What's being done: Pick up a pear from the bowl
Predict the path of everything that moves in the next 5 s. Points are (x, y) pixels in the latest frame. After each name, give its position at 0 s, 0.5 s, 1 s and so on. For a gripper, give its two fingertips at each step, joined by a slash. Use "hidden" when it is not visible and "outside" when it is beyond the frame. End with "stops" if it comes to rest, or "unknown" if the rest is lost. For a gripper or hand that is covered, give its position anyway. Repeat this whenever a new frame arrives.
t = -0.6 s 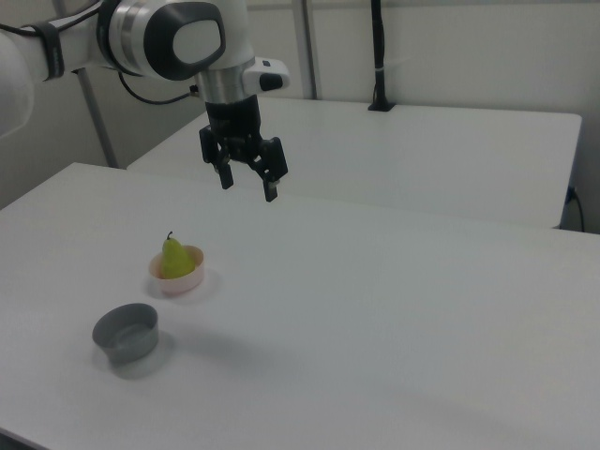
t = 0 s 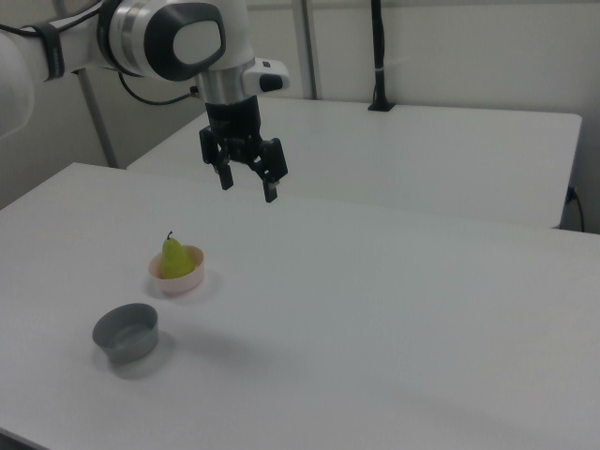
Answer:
green pear: (176, 262) (176, 262) (176, 262) (176, 262) (176, 262) (176, 262) (177, 262) (177, 262) (177, 260) (178, 252) (186, 243)
gripper: (270, 199)/(231, 189) (269, 199)/(229, 188) (225, 184)/(184, 179) (154, 176)/(111, 176) (159, 191)/(117, 192) (178, 229)/(139, 231) (186, 250)/(147, 254) (192, 260)/(156, 265) (193, 264)/(164, 269) (193, 263)/(165, 268) (189, 239)/(161, 244)

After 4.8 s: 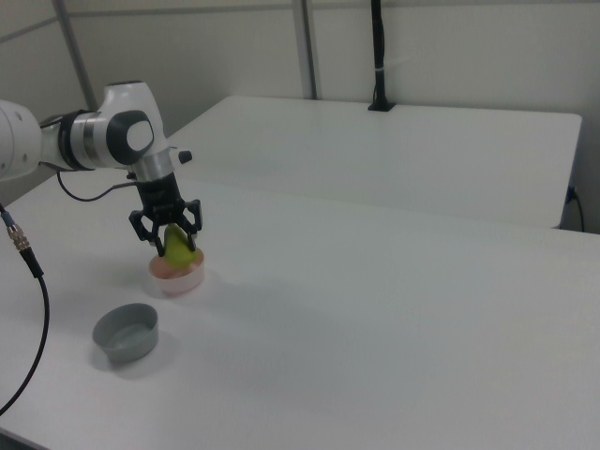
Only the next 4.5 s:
green pear: (178, 247) (199, 236) (221, 224) (241, 223) (259, 240) (270, 256) (271, 270) (271, 278) stops
gripper: (192, 249)/(164, 255) (182, 218)/(152, 223) (208, 219)/(179, 222) (266, 225)/(236, 227) (280, 240)/(249, 241) (287, 269)/(258, 270) (284, 283)/(255, 284) (291, 268)/(249, 269) (279, 208)/(237, 208) (263, 193)/(220, 191)

